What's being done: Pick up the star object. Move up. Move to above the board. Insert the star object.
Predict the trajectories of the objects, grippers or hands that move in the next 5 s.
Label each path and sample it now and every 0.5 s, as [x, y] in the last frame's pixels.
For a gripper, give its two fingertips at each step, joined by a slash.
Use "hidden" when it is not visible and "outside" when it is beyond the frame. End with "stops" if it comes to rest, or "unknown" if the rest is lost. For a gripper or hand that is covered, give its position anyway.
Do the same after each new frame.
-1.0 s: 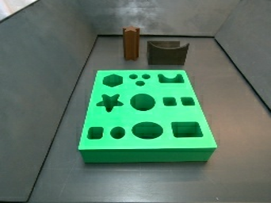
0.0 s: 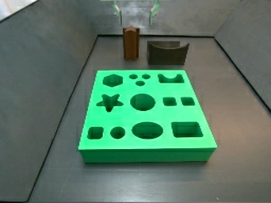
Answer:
brown star peg: [131, 43] [131, 43] [131, 41] [132, 35] [134, 29] [135, 24] hidden hidden hidden hidden hidden
gripper: [150, 24]/[124, 25] [145, 39]/[120, 40] [138, 44]/[127, 44] [139, 42]/[128, 42] [142, 39]/[131, 40] [142, 24]/[130, 25] [142, 5]/[129, 6] outside outside outside outside

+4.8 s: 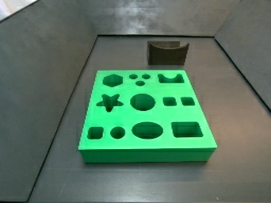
brown star peg: hidden hidden hidden [93, 1] [96, 18] [98, 37] [106, 56] [107, 69] [107, 78] [108, 84] [109, 90]
gripper: outside outside outside outside [106, 20]/[84, 16] [107, 41]/[87, 35] [114, 67]/[98, 61] [113, 76]/[98, 69] [113, 88]/[98, 81] [114, 101]/[100, 93] [115, 106]/[102, 98]

